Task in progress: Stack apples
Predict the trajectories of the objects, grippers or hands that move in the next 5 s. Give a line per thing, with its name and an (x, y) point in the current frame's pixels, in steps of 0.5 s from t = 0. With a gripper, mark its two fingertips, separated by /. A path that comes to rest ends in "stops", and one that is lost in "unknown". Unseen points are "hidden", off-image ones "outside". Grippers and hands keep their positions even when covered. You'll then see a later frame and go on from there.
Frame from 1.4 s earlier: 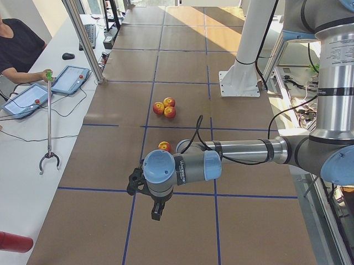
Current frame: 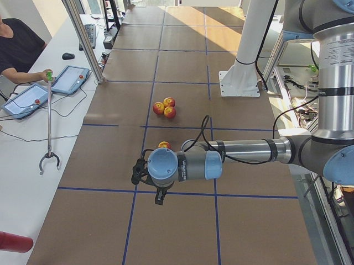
red-yellow apple: (164, 147) (164, 147) (164, 147) (164, 147) (164, 147) (164, 147) (164, 147) (164, 147) (163, 134) (165, 112) (165, 100)
black robot gripper: (159, 204)/(160, 191) (160, 169)/(161, 159) (165, 155)/(165, 145) (164, 155)/(165, 145) (163, 155)/(164, 145) (164, 155)/(164, 145) (165, 157)/(165, 147) (165, 155)/(165, 147) (164, 142)/(163, 134) (166, 118)/(165, 111) (168, 105)/(165, 99)

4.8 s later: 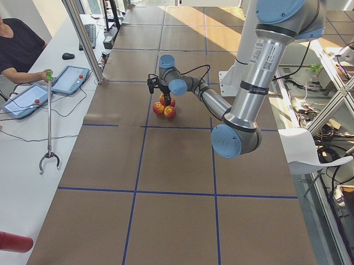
black robot gripper: (168, 105)/(165, 99) (168, 105)/(165, 99) (168, 106)/(165, 100) (168, 106)/(165, 100) (163, 113)/(161, 106) (153, 125)/(154, 117) (145, 144)/(148, 134) (146, 183)/(149, 171) (147, 222)/(151, 208) (149, 224)/(152, 209) (151, 222)/(153, 207)

